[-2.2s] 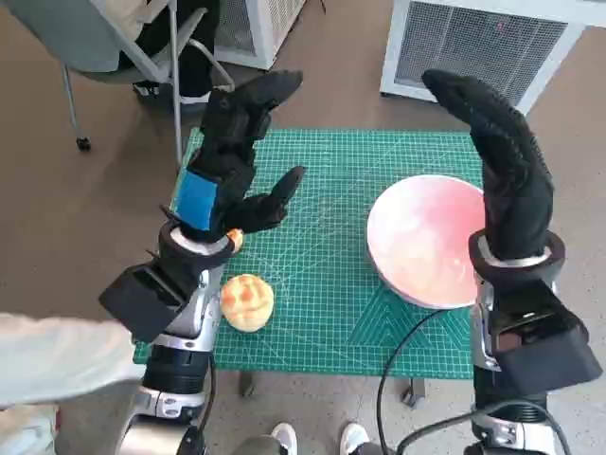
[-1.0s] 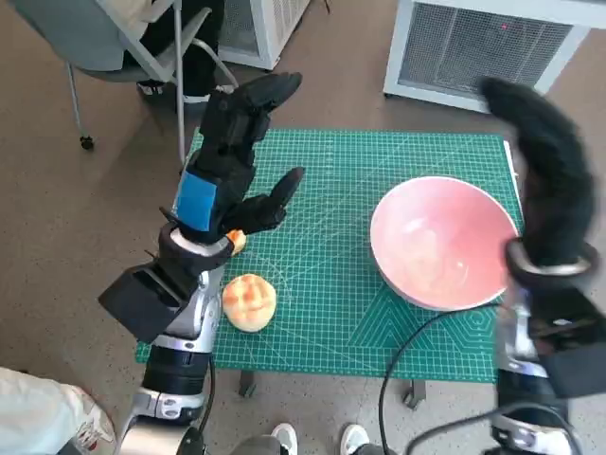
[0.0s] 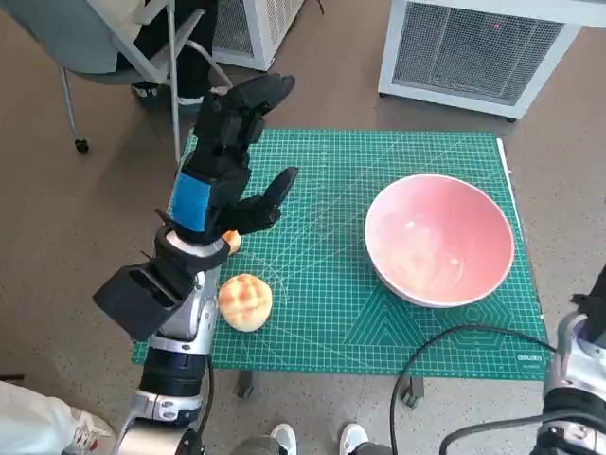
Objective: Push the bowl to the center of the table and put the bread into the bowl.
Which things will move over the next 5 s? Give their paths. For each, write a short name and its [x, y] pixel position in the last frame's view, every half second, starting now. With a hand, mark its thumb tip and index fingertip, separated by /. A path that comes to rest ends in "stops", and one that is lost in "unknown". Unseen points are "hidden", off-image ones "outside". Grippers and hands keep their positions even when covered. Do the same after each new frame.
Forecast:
pink bowl: [440, 241] [440, 241] [435, 237] [424, 232] [396, 223] [378, 221] [368, 221] stops
left robot hand: [294, 170]/[292, 81] [288, 168]/[285, 78] [274, 171]/[269, 81] [259, 174]/[252, 84] [244, 177]/[236, 90] [230, 176]/[215, 93] [210, 182]/[187, 101] [186, 208]/[172, 123] [183, 231]/[180, 153] [191, 244]/[196, 177] [199, 253]/[212, 196]
right robot hand: outside [604, 223]/[587, 198] [569, 211]/[541, 195] [534, 197]/[498, 189] [504, 178]/[468, 173] [485, 165]/[449, 162] [488, 143]/[449, 138] [525, 121]/[451, 74] [536, 153]/[433, 63] [530, 180]/[423, 80] [525, 182]/[420, 83]

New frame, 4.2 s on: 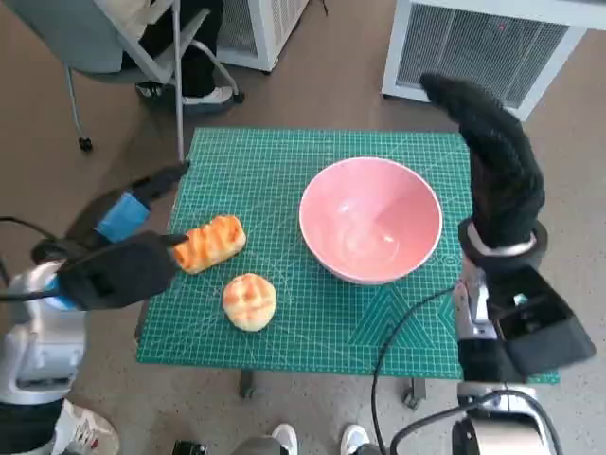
oblong bread roll: [205, 245] [205, 245] [205, 245] [207, 240] [215, 233] [247, 217] [295, 195] [344, 173] [365, 202] [361, 227] [367, 217]
left robot hand: [186, 238]/[187, 166] [194, 247]/[203, 184] [203, 257]/[219, 203] [210, 258]/[224, 204] [213, 251]/[234, 200] [243, 238]/[271, 185] [293, 221]/[326, 163] [342, 204]/[382, 141] [359, 229]/[401, 176] [341, 245]/[393, 190] [314, 242]/[364, 168]
right robot hand: [533, 178]/[424, 78] [528, 181]/[421, 81] [523, 183]/[419, 85] [518, 188]/[415, 92] [518, 188]/[415, 93] [519, 189]/[417, 93] [520, 190]/[419, 94] [522, 191]/[420, 95] [533, 196]/[435, 96] [542, 201]/[443, 99] [542, 202]/[443, 100]

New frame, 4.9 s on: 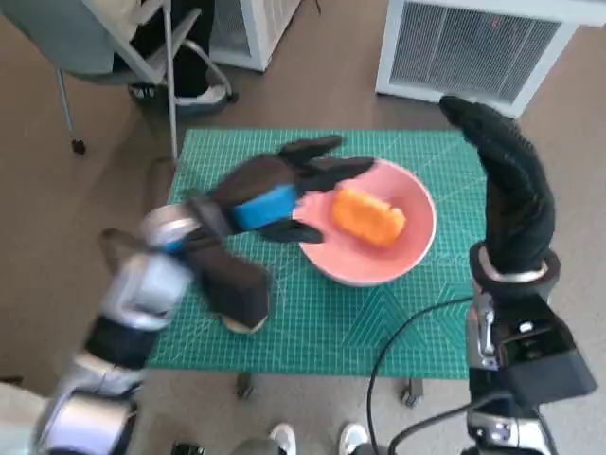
oblong bread roll: [367, 216] [368, 221] [369, 226] [370, 229] stops
round bread bun: [247, 302] [247, 302] [247, 302] [247, 302] [247, 302] [247, 302] [242, 300] [235, 277] [289, 242] [342, 208] [365, 209]
left robot hand: [321, 237]/[372, 163] [286, 260]/[332, 189] [251, 284]/[292, 216] [225, 306]/[264, 242] [239, 321]/[280, 262] [241, 328]/[282, 278] [238, 323]/[275, 285] [233, 301]/[267, 264] [285, 270]/[323, 233] [336, 238]/[378, 201] [356, 236]/[408, 192]
right robot hand: [542, 202]/[443, 100] [543, 202]/[443, 100] [544, 203]/[444, 100] [544, 203]/[443, 101] [546, 203]/[443, 101] [552, 204]/[446, 100] [554, 204]/[447, 100] [551, 204]/[444, 100] stops

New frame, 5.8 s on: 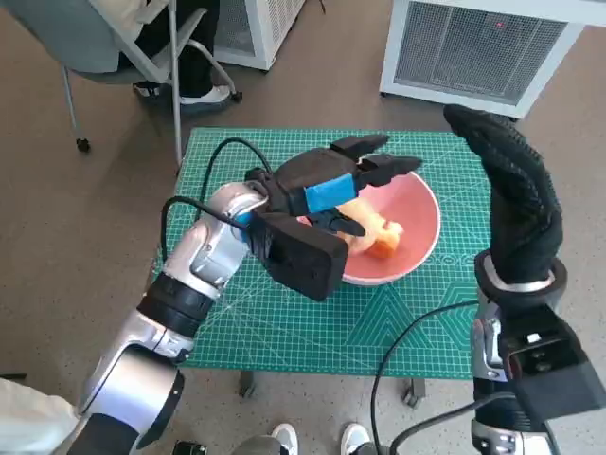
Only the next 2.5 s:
round bread bun: [356, 226] [355, 246] stops
left robot hand: [363, 231]/[419, 162] [365, 208]/[407, 119] [342, 169]/[346, 58] [324, 167]/[328, 58] [314, 171]/[325, 56] [311, 175]/[322, 63]
right robot hand: [550, 212]/[447, 110] [556, 210]/[452, 106] [572, 203]/[456, 93] [576, 194]/[456, 81] [565, 186]/[448, 75] [563, 177]/[446, 70]

